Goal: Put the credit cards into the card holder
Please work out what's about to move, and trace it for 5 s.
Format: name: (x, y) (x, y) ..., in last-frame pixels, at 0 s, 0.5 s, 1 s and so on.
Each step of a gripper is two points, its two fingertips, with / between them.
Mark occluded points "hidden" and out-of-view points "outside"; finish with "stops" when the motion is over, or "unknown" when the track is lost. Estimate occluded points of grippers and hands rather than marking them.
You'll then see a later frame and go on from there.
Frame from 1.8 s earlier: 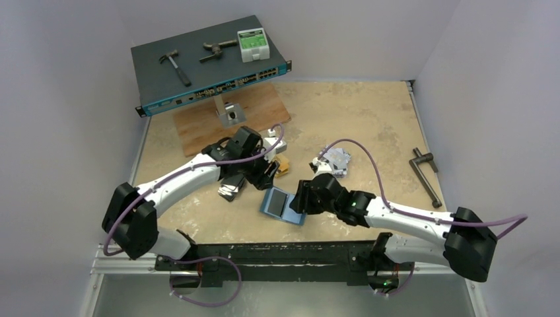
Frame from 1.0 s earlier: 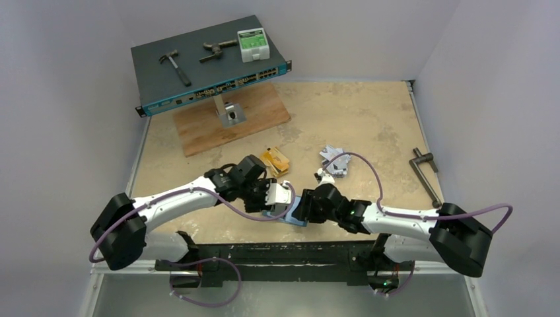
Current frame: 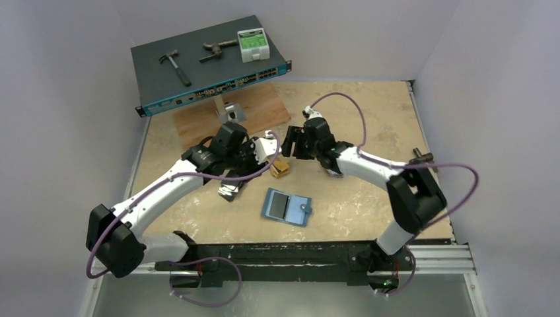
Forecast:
orange credit card: (277, 162) (277, 162) (277, 162) (280, 164) (284, 168) (281, 165) (278, 161) (282, 147) (281, 138) (276, 138) (274, 138)
robot's left gripper: (256, 161)/(261, 174) (253, 155)/(259, 166) (260, 143)/(266, 153) (260, 143)/(266, 153) (260, 144)/(266, 154) (265, 146)/(270, 156) (262, 143)/(269, 152) (260, 144)/(265, 144) (268, 139)/(269, 137) stops
robot's right gripper: (281, 150)/(296, 151) (276, 156)/(291, 155) (278, 159)/(288, 159) (284, 165)/(295, 165) (289, 168)/(295, 169) (288, 164)/(289, 164) (285, 159)/(286, 159) (292, 145)/(293, 145) (286, 141)/(287, 141) (284, 137)/(284, 137) (275, 134)/(276, 134)

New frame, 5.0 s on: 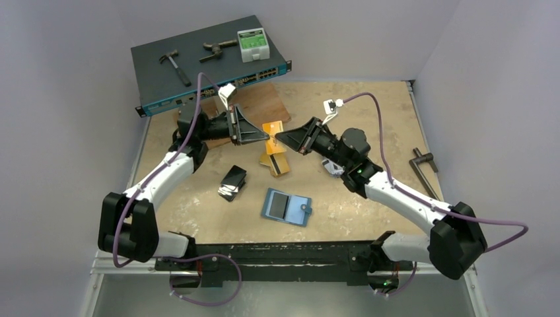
orange credit card: (274, 137) (281, 148) (300, 229) (305, 226) (309, 222) (312, 220) (312, 220) stops
robot's left gripper: (269, 137)/(269, 136) (266, 141)/(268, 141) (255, 193)/(257, 201) (268, 194)/(268, 202) (271, 193)/(272, 200) (272, 197)/(275, 203) (273, 197)/(276, 202) (272, 194)/(275, 200) (261, 194)/(266, 198) (264, 200)/(272, 203) (270, 204)/(271, 204)
robot's right gripper: (276, 135)/(277, 135) (281, 144)/(282, 144) (298, 225)/(299, 225) (306, 219)/(307, 219) (314, 217)/(315, 217) (311, 214)/(312, 214) (310, 215)/(311, 216) stops

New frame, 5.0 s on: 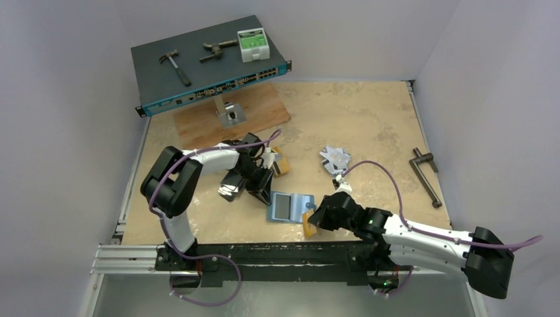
orange credit card: (309, 223) (312, 221) (313, 224) (307, 219) (300, 213) (293, 207) (307, 211) (315, 218) (316, 223) (316, 224) (313, 220)
robot's right gripper: (309, 219)/(310, 220) (312, 218)/(313, 218) (314, 220)/(315, 221) (303, 216)/(305, 217) (295, 208)/(297, 208) (293, 203)/(294, 203) (306, 203)/(307, 203) (318, 216)/(319, 216) (310, 216)/(311, 216) (316, 220)/(317, 220) (313, 216)/(314, 216)

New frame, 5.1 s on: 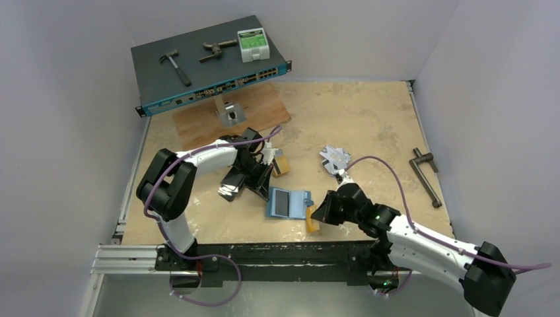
orange credit card: (312, 219) (302, 215) (291, 212) (290, 215) (292, 216) (298, 216) (300, 218) (299, 218) (297, 217) (294, 217) (297, 211)
robot's left gripper: (268, 199)/(269, 199) (268, 199)/(271, 200) (270, 195)/(276, 196) (271, 196)/(276, 197) (275, 201)/(275, 201) (275, 200)/(276, 200) (277, 200)/(287, 198) (277, 202)/(287, 199) (278, 201)/(287, 198) (278, 201)/(282, 200) (278, 204)/(279, 204)
robot's right gripper: (312, 215)/(313, 216) (300, 212)/(301, 212) (289, 208)/(290, 208) (288, 210)/(289, 210) (290, 213)/(291, 213) (302, 213)/(303, 213) (299, 214)/(300, 214) (302, 214)/(303, 214) (296, 212)/(297, 212) stops

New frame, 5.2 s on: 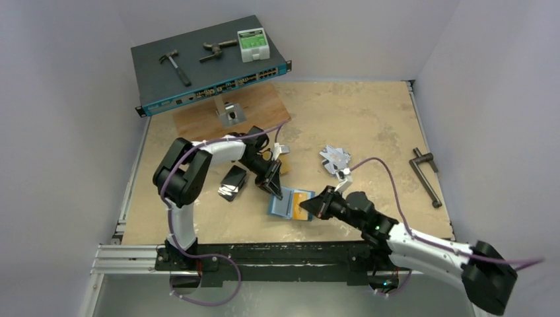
orange credit card: (301, 207) (310, 176) (313, 160) (311, 159) (308, 161) (307, 164) (303, 166) (303, 168) (303, 170) (300, 171) (297, 171)
blue card holder: (291, 203) (294, 189) (299, 176) (303, 166) (304, 160) (304, 162) (301, 165) stops
robot's left gripper: (281, 198)/(282, 198) (282, 169)/(282, 170) (286, 169)/(286, 170) (289, 161)/(289, 162) (289, 157)/(289, 158) (288, 159)/(288, 159) (286, 162)/(286, 162) (286, 163)/(286, 164) stops
robot's right gripper: (300, 203)/(301, 203) (311, 164)/(312, 163) (313, 156)/(314, 155) (312, 156)/(313, 155) (309, 159)/(310, 158) (308, 162)/(308, 161) (303, 164)/(304, 163) (305, 166)/(305, 165) (303, 168)/(304, 167) (301, 170)/(301, 169) (298, 171)/(299, 170)

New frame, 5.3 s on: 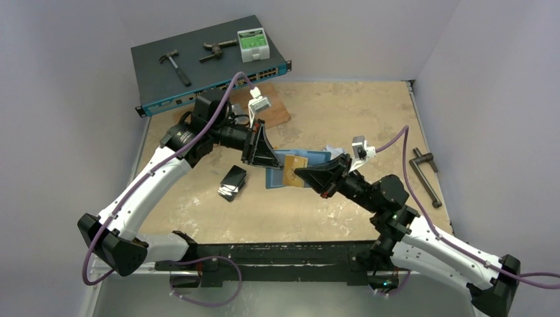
orange credit card: (295, 171) (291, 170) (288, 169) (291, 183) (293, 197) (294, 205) (294, 206) (293, 207) stops
blue card holder: (298, 169) (297, 168) (295, 167) (296, 182) (298, 198) (298, 205) (297, 206) (297, 206) (293, 208) stops
robot's left gripper: (283, 165)/(284, 166) (283, 163)/(283, 164) (283, 163)/(284, 164) (282, 168)/(283, 168) (290, 189)/(291, 188) (288, 200)/(293, 199) stops
robot's right gripper: (295, 169)/(295, 168) (290, 168)/(291, 167) (284, 171)/(288, 166) (297, 178)/(307, 170) (302, 187)/(313, 184) (299, 206)/(307, 205) (293, 214)/(304, 213) (289, 214)/(301, 212) (283, 213)/(294, 210) stops

